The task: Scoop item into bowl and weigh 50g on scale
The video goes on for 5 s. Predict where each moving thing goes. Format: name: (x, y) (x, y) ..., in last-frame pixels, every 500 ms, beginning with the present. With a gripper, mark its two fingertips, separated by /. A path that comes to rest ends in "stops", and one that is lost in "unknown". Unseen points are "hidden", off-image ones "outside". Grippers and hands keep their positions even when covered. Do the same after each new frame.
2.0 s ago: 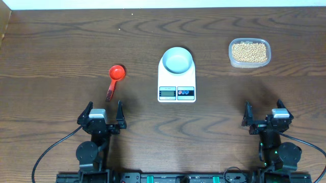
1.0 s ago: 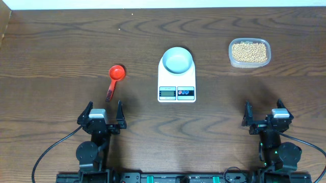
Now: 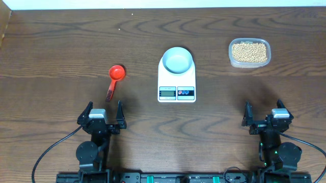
robot's left gripper: (93, 102)/(120, 103) (93, 102)/(120, 103) (93, 102)/(120, 103) (93, 102)/(120, 103) (93, 102)/(120, 103) (93, 102)/(120, 103) (93, 102)/(120, 103) (93, 102)/(120, 103) (93, 102)/(120, 102) (96, 102)/(122, 103) (97, 92)/(123, 93)

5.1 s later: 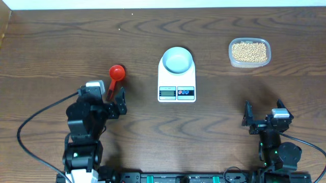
robot's left gripper: (97, 89)/(123, 89) (98, 88)/(123, 88) (97, 72)/(123, 71) (99, 56)/(123, 55) (96, 63)/(117, 63) (103, 69)/(115, 70) (108, 69)/(118, 69) (109, 67)/(117, 68) (110, 68)/(116, 68) (111, 70)/(116, 70) (113, 69)/(114, 69)

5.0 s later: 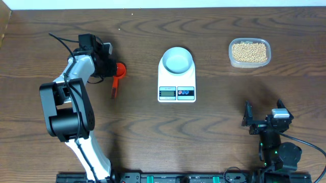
red measuring scoop: (117, 77) (115, 62) (133, 69) (149, 74) (157, 76) (162, 76) (165, 72) (166, 68) (166, 67) (169, 69) (172, 70)
robot's left gripper: (113, 69)/(114, 69) (106, 58)/(107, 57) (122, 69)/(123, 68) (137, 75)/(137, 74) (145, 78)/(145, 77) (149, 77)/(149, 76) (152, 74)/(152, 73) (151, 69)/(152, 68) (151, 70)/(151, 70) (156, 73)/(156, 73) (161, 75)/(161, 75)
robot's right gripper: (247, 102)/(276, 100) (247, 102)/(276, 100) (247, 102)/(276, 100) (247, 102)/(276, 100) (242, 102)/(270, 98) (230, 110)/(255, 96) (229, 99)/(251, 81) (217, 67)/(226, 60) (195, 69)/(202, 69) (183, 73)/(189, 73) (178, 75)/(181, 75)

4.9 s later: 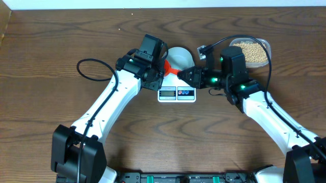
red measuring scoop: (172, 70) (173, 71) (173, 71) (174, 71) (176, 71) (178, 72) (194, 64) (228, 57) (234, 63) (241, 69) (244, 72)
robot's left gripper: (161, 75)/(161, 74) (162, 76)/(163, 75) (163, 76)/(163, 75) (163, 77)/(164, 76) (162, 84)/(166, 70) (160, 86)/(167, 67) (154, 84)/(171, 68) (151, 78)/(173, 73) (168, 80)/(173, 80) (170, 85)/(171, 85) (170, 85)/(171, 85)
robot's right gripper: (178, 75)/(181, 75) (178, 73)/(180, 73) (178, 72)/(180, 72) (178, 72)/(178, 72) (178, 72)/(178, 72) (181, 73)/(181, 73) (200, 65)/(200, 65) (232, 61)/(232, 61) (245, 68)/(245, 68) (246, 72)/(246, 72) (246, 75)/(246, 75)

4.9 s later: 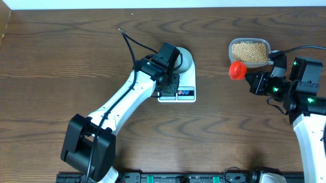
red measuring scoop: (243, 73) (245, 68) (247, 64) (249, 62) stops
robot's left gripper: (170, 85)/(171, 86) (171, 86)/(172, 87) (185, 92)/(186, 92) (182, 95)/(183, 95) (181, 92)/(182, 92) stops
robot's right gripper: (246, 75)/(246, 75) (247, 73)/(247, 73) (250, 62)/(250, 62) (252, 64)/(252, 64) stops

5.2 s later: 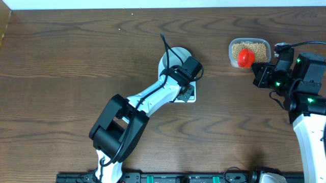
robot's left gripper: (180, 91)/(180, 91) (181, 91)/(182, 91) (180, 91)/(181, 91) (178, 87)/(179, 87) (169, 84)/(169, 84) (152, 75)/(153, 75) (150, 77)/(157, 81) (145, 75)/(162, 84) (142, 73)/(165, 85) stops

